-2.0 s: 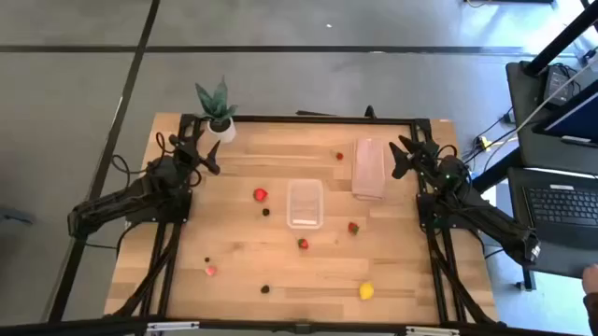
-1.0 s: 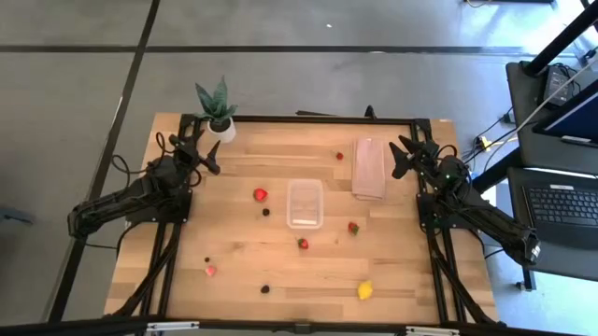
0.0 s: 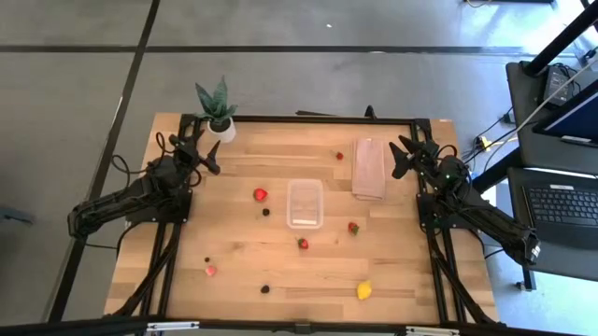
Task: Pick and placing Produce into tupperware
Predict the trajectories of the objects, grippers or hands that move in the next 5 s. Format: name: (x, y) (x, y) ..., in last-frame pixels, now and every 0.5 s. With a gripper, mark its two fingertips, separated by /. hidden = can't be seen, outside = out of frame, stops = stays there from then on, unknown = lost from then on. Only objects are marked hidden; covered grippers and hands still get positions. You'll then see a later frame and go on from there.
robot's right gripper: (390, 143)/(398, 136) (390, 143)/(398, 136) (390, 143)/(398, 137) (390, 143)/(398, 136) (390, 142)/(399, 136) (389, 143)/(398, 136) (389, 143)/(398, 137) (387, 132)/(398, 120) (347, 134)/(359, 121) (340, 151)/(349, 137) (336, 164)/(344, 150)

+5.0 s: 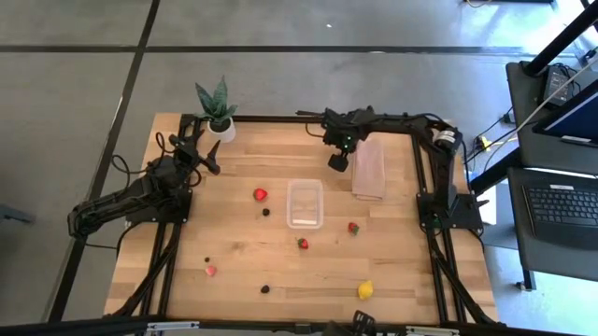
robot's right gripper: (336, 164)/(344, 150) (334, 162)/(340, 150) (334, 162)/(340, 151) (335, 164)/(341, 153) (337, 163)/(341, 156) (338, 162)/(341, 157) (318, 164)/(321, 158) (303, 195)/(302, 188) (307, 207)/(307, 200) (301, 206)/(302, 198) (305, 202)/(306, 190)

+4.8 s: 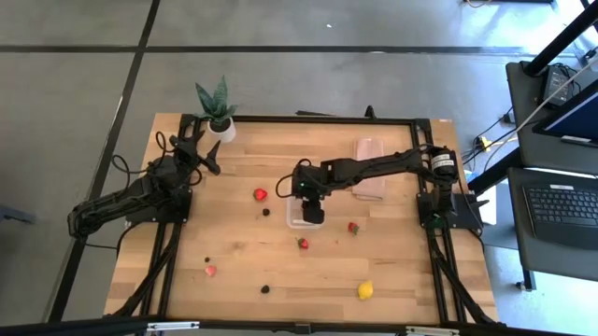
robot's right gripper: (302, 207)/(302, 197) (326, 204)/(325, 188) (356, 221)/(352, 204) (353, 236)/(353, 219) (353, 235)/(355, 219) (350, 235)/(353, 220) (351, 231)/(352, 224) (330, 217)/(332, 209) (301, 202)/(302, 194) (306, 208)/(307, 199) (305, 208)/(306, 199)

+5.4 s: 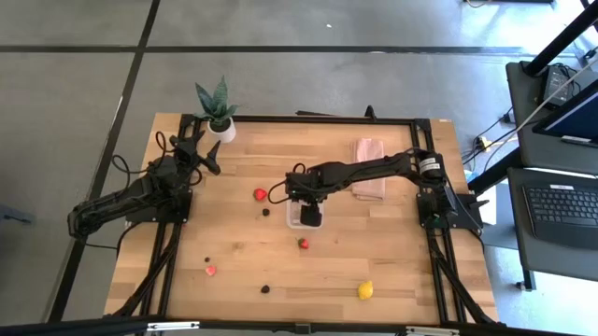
robot's right gripper: (305, 211)/(306, 196) (291, 211)/(291, 192) (294, 237)/(299, 218) (293, 254)/(304, 242) (299, 253)/(310, 242) (299, 253)/(309, 242) (294, 254)/(305, 243) stops

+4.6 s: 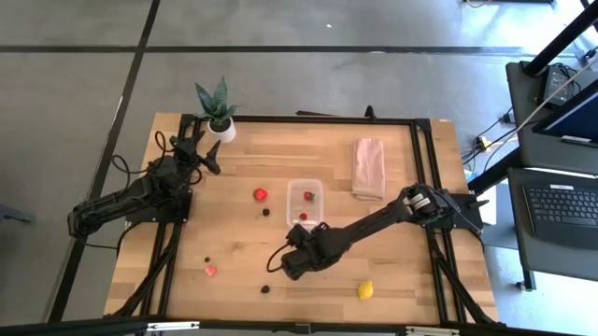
robot's right gripper: (293, 256)/(309, 240) (294, 254)/(309, 239) (295, 251)/(308, 238) (298, 247)/(304, 241) (282, 251)/(287, 244) (297, 202)/(304, 195) (302, 212)/(308, 206) (303, 216)/(309, 209) (301, 219)/(311, 207) (304, 214)/(315, 194) (348, 286)/(345, 257)

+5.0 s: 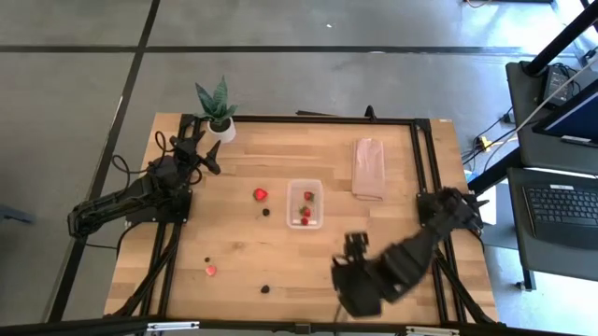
robot's right gripper: (348, 286)/(345, 257) (358, 315)/(355, 286) (377, 295)/(368, 271) (372, 297)/(361, 276) (370, 300)/(359, 279) (370, 300)/(360, 279) (370, 300)/(361, 278) (369, 301)/(360, 279) (369, 300)/(361, 279) (367, 297)/(362, 283) (350, 285)/(351, 271)

